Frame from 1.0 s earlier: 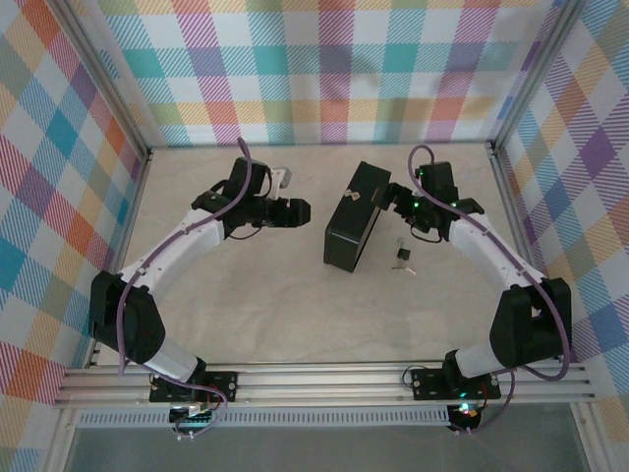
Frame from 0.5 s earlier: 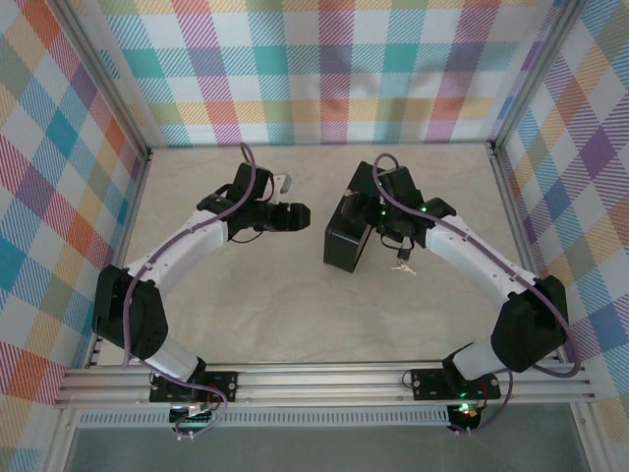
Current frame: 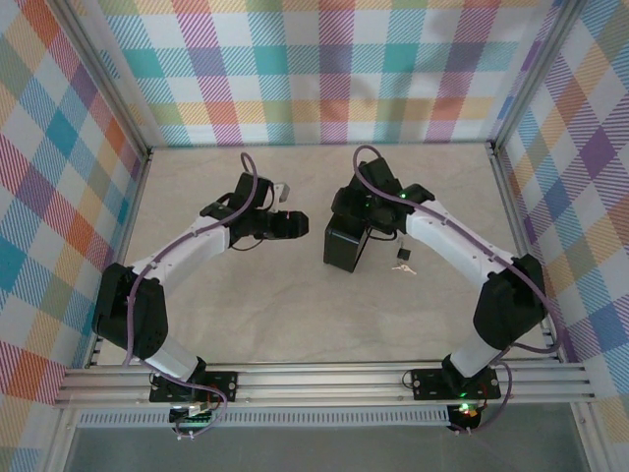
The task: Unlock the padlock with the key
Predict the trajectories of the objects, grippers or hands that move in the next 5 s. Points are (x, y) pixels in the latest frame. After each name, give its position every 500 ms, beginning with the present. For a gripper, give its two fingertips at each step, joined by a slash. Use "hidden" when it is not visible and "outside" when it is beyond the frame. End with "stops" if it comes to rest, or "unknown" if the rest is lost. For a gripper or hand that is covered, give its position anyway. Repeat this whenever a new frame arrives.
black tin box with Starry Night lid: (357, 216) (357, 216) (359, 216) (358, 216) (352, 218) (345, 220) (332, 216) (322, 213) (336, 209) (338, 213) (328, 218)
robot's left gripper: (284, 228)/(305, 226) (283, 236)/(303, 234) (284, 233)/(303, 232) (304, 233)/(323, 234) (300, 227)/(320, 226) (299, 229)/(318, 227) (282, 222)/(301, 220) (278, 217)/(298, 215) stops
robot's right gripper: (340, 206)/(373, 219) (336, 207)/(369, 219) (339, 209)/(369, 221) (343, 213)/(366, 228) (345, 221)/(364, 236) (349, 232)/(371, 248) (334, 223)/(355, 237) (327, 219)/(347, 233) (345, 212)/(364, 227) (352, 218)/(374, 233) (346, 217)/(367, 232)

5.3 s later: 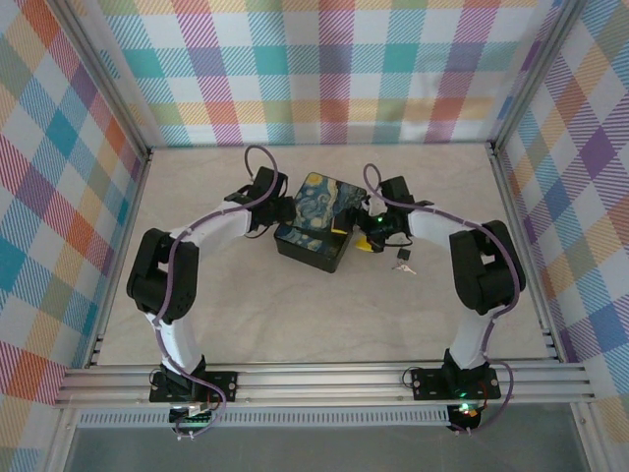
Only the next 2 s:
robot's left gripper: (266, 213)/(286, 209) (256, 211)/(287, 207) (189, 220)/(223, 211) (195, 236)/(226, 230) (204, 237)/(236, 235)
robot's right gripper: (334, 229)/(356, 243) (340, 225)/(362, 238) (392, 220)/(424, 222) (410, 231)/(443, 230) (417, 229)/(449, 229)

